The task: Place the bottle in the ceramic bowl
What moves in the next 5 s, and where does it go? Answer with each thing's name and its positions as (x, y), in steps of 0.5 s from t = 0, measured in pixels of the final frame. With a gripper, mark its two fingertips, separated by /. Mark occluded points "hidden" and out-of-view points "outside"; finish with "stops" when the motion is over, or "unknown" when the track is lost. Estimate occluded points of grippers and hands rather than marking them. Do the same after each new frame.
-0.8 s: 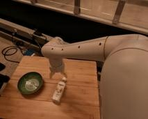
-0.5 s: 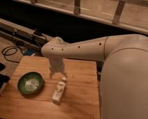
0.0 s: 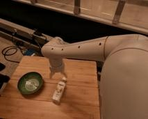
robot's right gripper: (52, 78)/(67, 76) (52, 78)/(67, 76) (52, 78)/(67, 76) (50, 73)/(64, 71) (57, 75)/(70, 73) (58, 77)/(72, 76) (58, 80)/(71, 79) (56, 85)/(69, 84) (54, 88)/(67, 87) (55, 90)/(67, 89) (59, 89)/(63, 89)

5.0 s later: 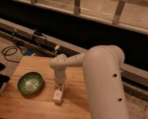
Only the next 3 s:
white-labeled plastic bottle: (59, 90) (53, 83) (48, 76) (38, 77) (31, 81) stops
robot's right gripper: (59, 89)/(63, 89) (61, 83)/(62, 83) (53, 74)/(54, 73) (39, 75)/(40, 74) (29, 81)/(30, 81) (24, 84)/(35, 79) (21, 85)/(38, 77)

